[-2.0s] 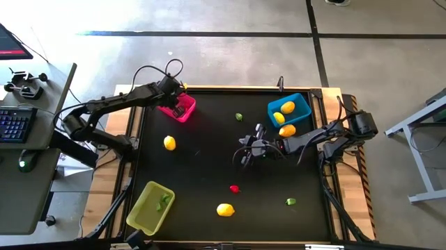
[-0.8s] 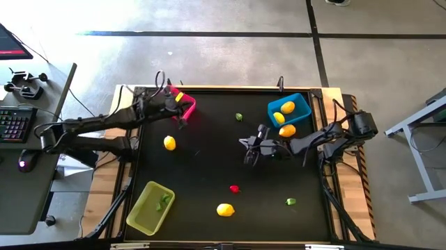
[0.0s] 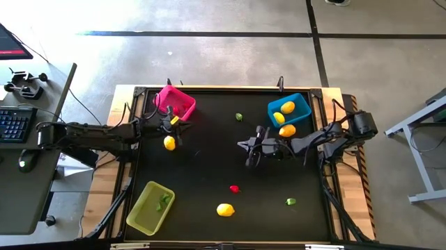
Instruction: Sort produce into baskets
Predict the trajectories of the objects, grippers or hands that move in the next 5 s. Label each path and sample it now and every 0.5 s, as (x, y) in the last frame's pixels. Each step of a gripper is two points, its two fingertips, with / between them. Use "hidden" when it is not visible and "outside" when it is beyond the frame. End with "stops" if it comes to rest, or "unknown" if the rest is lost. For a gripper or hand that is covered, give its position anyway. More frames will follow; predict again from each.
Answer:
orange-yellow lemon: (287, 131) (287, 131) (287, 131) (287, 131) (287, 131) hidden hidden (279, 137) (281, 140) (283, 143) (287, 143)
left gripper: (192, 124)/(192, 126) (194, 130)/(194, 132) (197, 132)/(197, 134) (200, 135)/(200, 137) stops
right gripper: (237, 142)/(237, 144) (236, 146)/(236, 148) (242, 150)/(242, 153) (260, 146)/(261, 152) (279, 135)/(280, 146) (286, 126)/(286, 140) (286, 126)/(286, 140) (282, 128)/(282, 144) (283, 132)/(283, 147) (283, 135)/(284, 150) (286, 136)/(288, 151)

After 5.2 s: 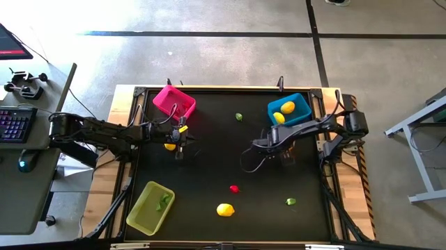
orange-yellow lemon: (289, 143) (289, 143) (289, 142) hidden hidden (297, 103) (298, 106) (299, 109) stops
right gripper: (288, 135)/(290, 151) (282, 135)/(284, 150) (284, 135)/(286, 149) (287, 134)/(289, 147) (283, 125)/(285, 136) (295, 103)/(292, 113) (300, 100)/(294, 110) (301, 102)/(294, 113) (298, 99)/(288, 114) (287, 97)/(278, 113) (268, 108)/(260, 122)

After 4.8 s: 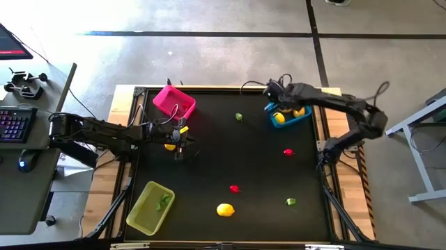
small red pepper: (235, 189) (235, 189) (235, 189) (235, 189) (233, 185) (220, 161) (213, 153) (212, 154) (211, 144) (187, 118) (177, 110)
left gripper: (197, 139)/(197, 141) (197, 139)/(197, 141) (197, 138)/(197, 140) (199, 137)/(199, 139) (201, 137)/(201, 139) (200, 143)/(199, 146) (204, 147)/(202, 154) (210, 151)/(209, 156) (209, 142)/(208, 146) (187, 116)/(187, 120) (176, 107)/(178, 112)
right gripper: (277, 96)/(268, 111) (253, 125)/(249, 138) (242, 154)/(243, 166) (233, 183)/(239, 194) (233, 182)/(236, 188) (221, 159)/(221, 164) (215, 151)/(215, 156) (213, 151)/(214, 156) (217, 145)/(217, 148) (221, 143)/(221, 146) (222, 143)/(222, 146)

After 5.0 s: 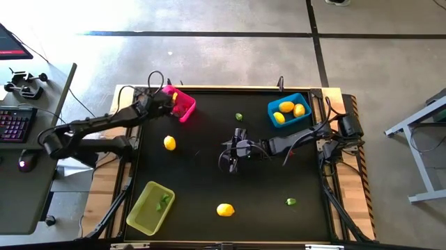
left gripper: (176, 107)/(178, 112) (177, 105)/(180, 112) (178, 104)/(182, 114) (181, 109)/(185, 121) (189, 124)/(188, 135) (192, 132)/(191, 143) (193, 134)/(192, 145) (194, 136)/(192, 147) (194, 140)/(192, 149) stops
right gripper: (222, 143)/(222, 146) (222, 143)/(222, 146) (222, 143)/(222, 145) (226, 146)/(227, 150) (238, 154)/(239, 161) (243, 173)/(248, 183) (259, 187)/(267, 198) (278, 193)/(288, 203) (286, 197)/(295, 205) (288, 199)/(293, 204) (272, 199)/(277, 204)

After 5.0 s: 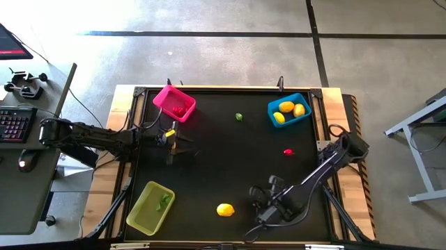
small green pepper: hidden hidden (209, 163) (201, 164) (200, 165) (200, 166) (199, 166) (197, 165) (186, 178) hidden hidden
left gripper: (194, 141)/(192, 151) (196, 149)/(193, 158) (197, 154)/(192, 163) (197, 156)/(193, 166) (198, 157)/(193, 169) (200, 162)/(195, 172) (199, 164)/(197, 170) (197, 163)/(195, 168) (186, 175)/(183, 180) (159, 191)/(154, 193) (152, 197)/(146, 198)
right gripper: (272, 199)/(277, 204) (230, 178)/(232, 184) (209, 160)/(208, 165) (201, 161)/(200, 166) (199, 162)/(199, 167) (199, 163)/(199, 168) (200, 163)/(199, 168) (201, 158)/(200, 168) (205, 151)/(202, 163) (208, 149)/(206, 161) (210, 149)/(207, 161)

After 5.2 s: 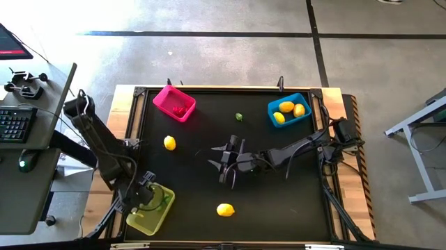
yellow lemon: (169, 143) (169, 143) (169, 143) (169, 143) hidden hidden hidden hidden hidden (194, 167) (206, 163)
left gripper: (151, 198)/(146, 199) (154, 195)/(143, 200) (160, 176)/(151, 184) (172, 148)/(166, 159) (173, 142)/(168, 155) (171, 138)/(168, 152) (171, 137)/(168, 149) (177, 143)/(173, 154) (187, 152)/(182, 162) (197, 162)/(190, 171) (208, 158)/(201, 167)
right gripper: (210, 149)/(208, 160) (211, 149)/(208, 160) (212, 149)/(209, 161) (213, 149)/(210, 161) (214, 150)/(211, 162) (215, 150)/(212, 162) (215, 150)/(212, 162) (215, 152)/(213, 163) (217, 153)/(214, 164) (218, 154)/(215, 165) (215, 159)/(213, 172)

